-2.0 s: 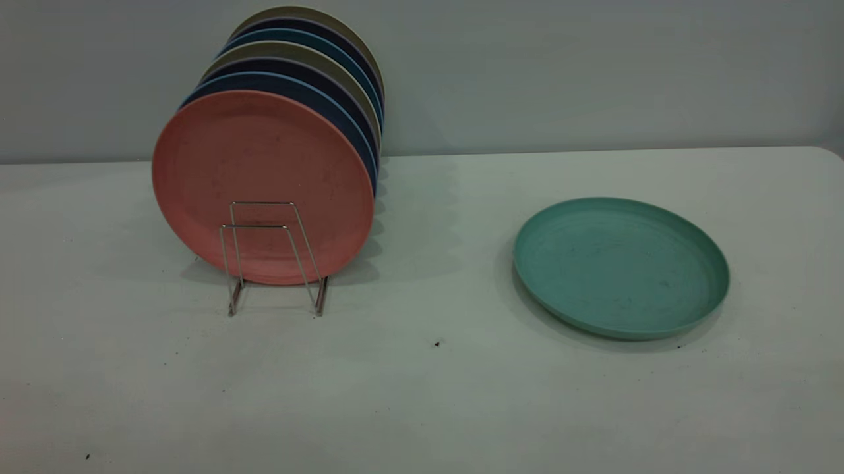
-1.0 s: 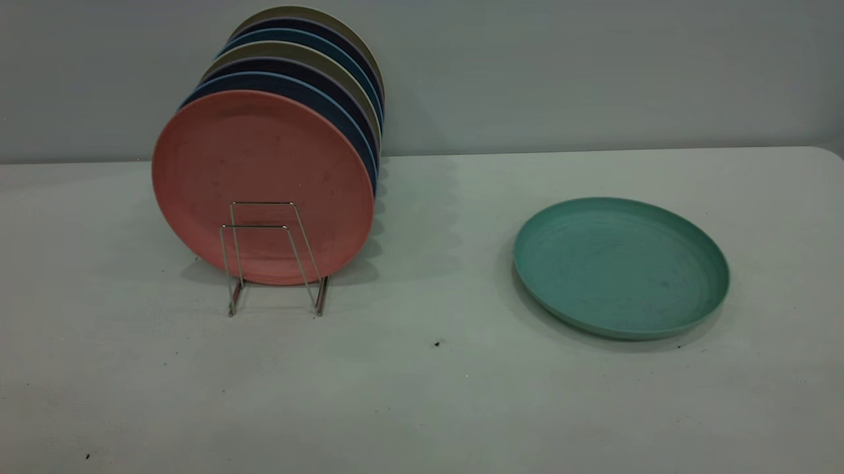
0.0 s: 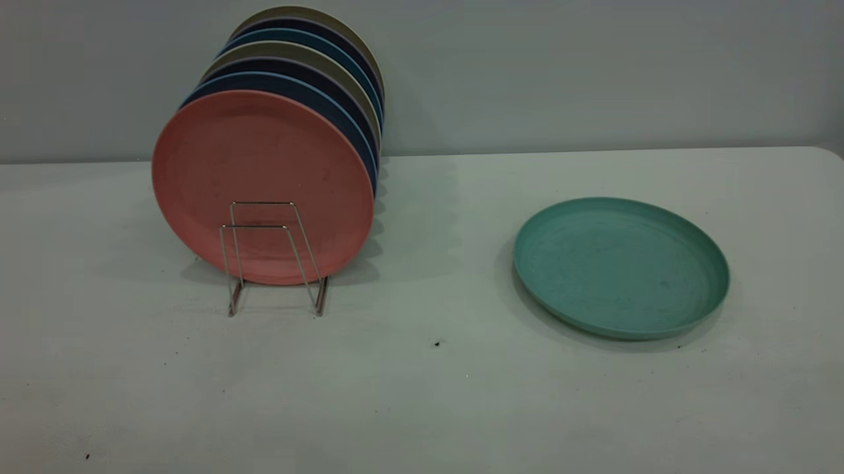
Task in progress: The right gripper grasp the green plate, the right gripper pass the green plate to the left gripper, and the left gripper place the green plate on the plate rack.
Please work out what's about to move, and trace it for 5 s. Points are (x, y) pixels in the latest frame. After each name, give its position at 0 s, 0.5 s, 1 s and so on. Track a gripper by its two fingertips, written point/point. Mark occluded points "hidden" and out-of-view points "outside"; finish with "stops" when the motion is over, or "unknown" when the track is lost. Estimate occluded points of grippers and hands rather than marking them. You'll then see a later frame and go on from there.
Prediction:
green plate: (621, 267) (621, 267) (621, 267) (621, 267) (621, 267) (619, 267) (618, 267) (619, 277) (634, 264) (537, 253) (405, 249)
robot's left gripper: outside outside outside outside outside outside outside outside (49, 160)/(96, 134) (184, 186)/(220, 156) (224, 225)/(256, 194)
robot's right gripper: outside outside (748, 108)/(787, 120) (678, 206)/(708, 220) (708, 266)/(734, 281) (695, 269)/(720, 285) (709, 277)/(725, 287) (706, 287)/(708, 288) (730, 242)/(731, 242) (628, 225)/(628, 226) (508, 218)/(509, 218)

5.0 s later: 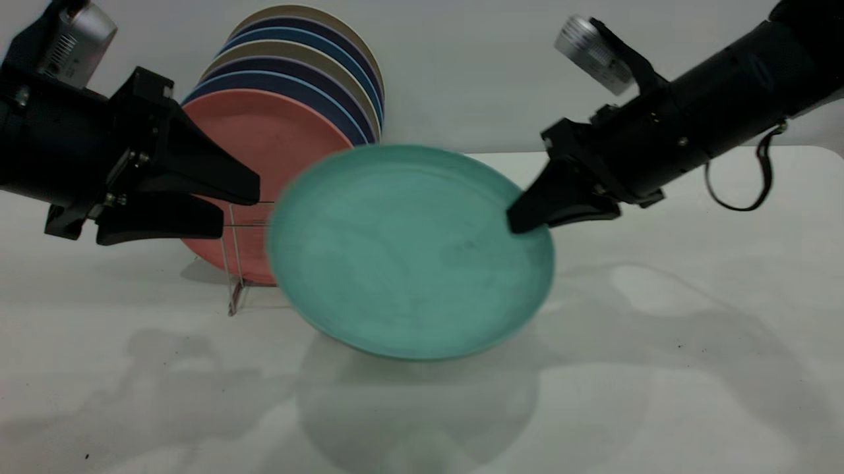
green plate: (410, 252) (352, 223) (291, 217) (211, 246) (149, 200) (177, 121) (188, 110) (208, 140) (228, 170) (243, 193) (251, 211)
robot's left gripper: (224, 224)/(256, 193) (233, 202)/(255, 178) (217, 193)/(223, 189) (187, 166)/(192, 168) (134, 110)/(130, 119) (178, 30)/(176, 39) outside/(190, 1) (207, 36)/(207, 45) (221, 101)/(221, 109) (230, 91)/(228, 121) (223, 34)/(219, 72)
robot's right gripper: (514, 221)/(515, 221) (448, 173)/(450, 176) (475, 184)/(500, 204) (613, 193)/(642, 221) (619, 194)/(648, 220) (623, 198)/(654, 222) stops

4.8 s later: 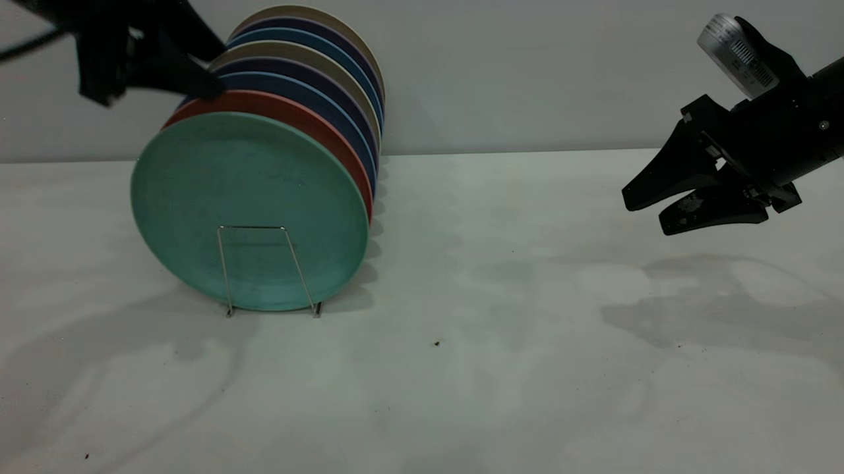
robot's left gripper: (225, 60)/(223, 97) (209, 21)/(219, 44) (40, 142)/(85, 142) outside outside outside outside outside outside stops
robot's right gripper: (627, 201)/(659, 224) (608, 174)/(634, 201) (677, 250)/(715, 248) (766, 90)/(821, 73) outside outside outside outside outside outside outside

